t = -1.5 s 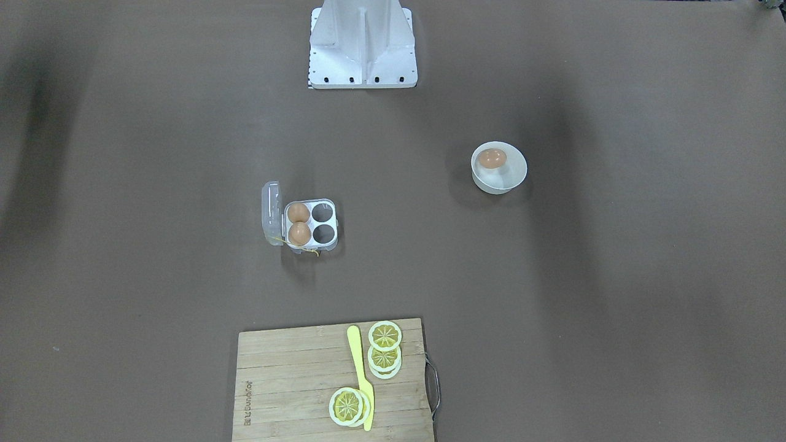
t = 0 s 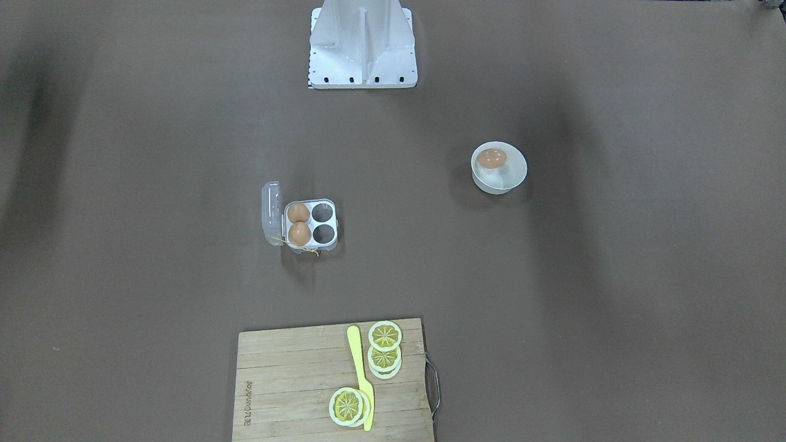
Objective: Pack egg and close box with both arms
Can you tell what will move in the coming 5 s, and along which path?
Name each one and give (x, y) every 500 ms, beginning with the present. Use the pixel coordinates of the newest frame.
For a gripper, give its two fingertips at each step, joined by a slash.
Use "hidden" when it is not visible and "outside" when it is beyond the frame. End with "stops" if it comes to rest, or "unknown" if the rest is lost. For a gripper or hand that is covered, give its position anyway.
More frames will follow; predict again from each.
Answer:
robot's left gripper: outside outside outside outside/(746, 167) (661, 203)/(621, 163) (562, 198)/(536, 160) (528, 182)/(511, 150) (505, 177)/(493, 150) (501, 179)/(488, 152) stops

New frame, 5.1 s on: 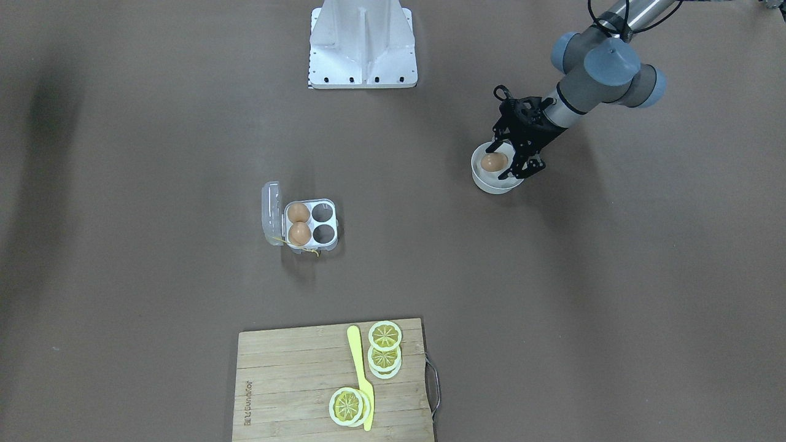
brown egg: (494, 161) (491, 161) (489, 161) (470, 158) (437, 153) (401, 156) (360, 176) (328, 190) (314, 194) (316, 201) (314, 206)
robot's left gripper: (498, 179)/(487, 154) (495, 177)/(485, 155) (488, 174)/(480, 158) (484, 171)/(476, 154) (457, 166)/(448, 147) (395, 169)/(385, 148) (350, 199)/(338, 179) (327, 202)/(316, 184) (314, 206)/(302, 189) (315, 214)/(304, 197) (313, 219)/(304, 202)

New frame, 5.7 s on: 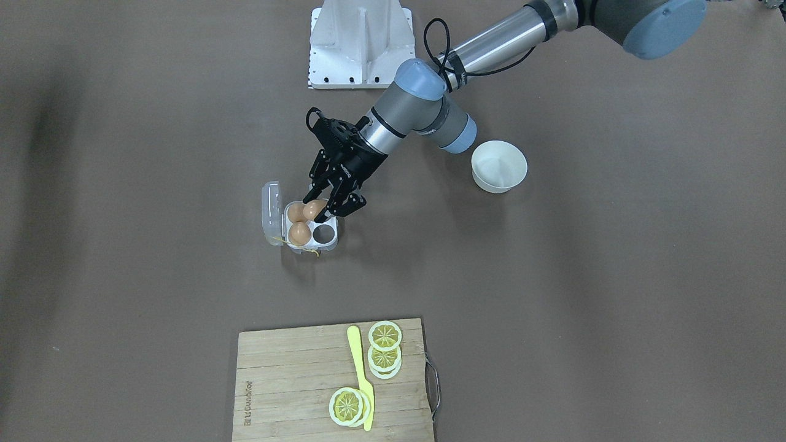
robot's left gripper: (315, 222)/(305, 206) (313, 220)/(303, 203) (311, 215)/(302, 199) (310, 212)/(299, 194) (308, 211)/(296, 190) (306, 206)/(283, 177) (325, 215)/(292, 189) (444, 220)/(396, 196) (609, 219)/(554, 196) (784, 215)/(721, 192) outside
robot's right gripper: outside outside outside outside outside outside outside outside (37, 177)/outside (113, 187)/(69, 198) (202, 212)/(164, 221)

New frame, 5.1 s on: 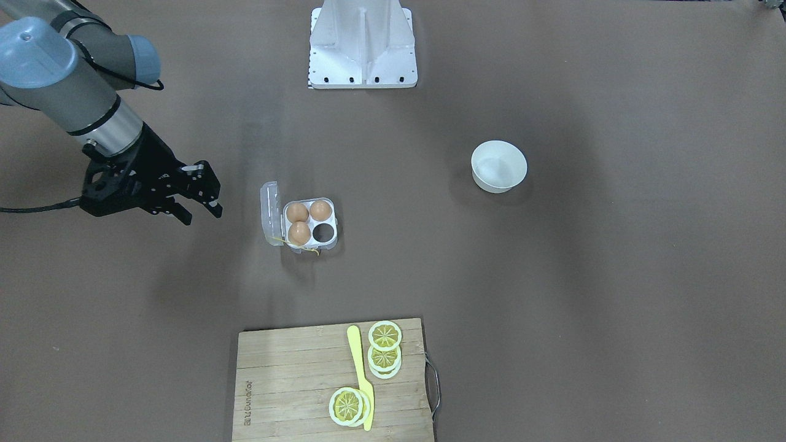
clear plastic egg box lid: (271, 212) (286, 214) (298, 215) (303, 217) stops
robot's right gripper: (219, 216)/(189, 223) (257, 221)/(257, 221) (299, 208)/(299, 208) (319, 201)/(319, 201) (286, 209)/(286, 209) (217, 217)/(214, 218) (96, 228)/(46, 233) outside outside outside outside

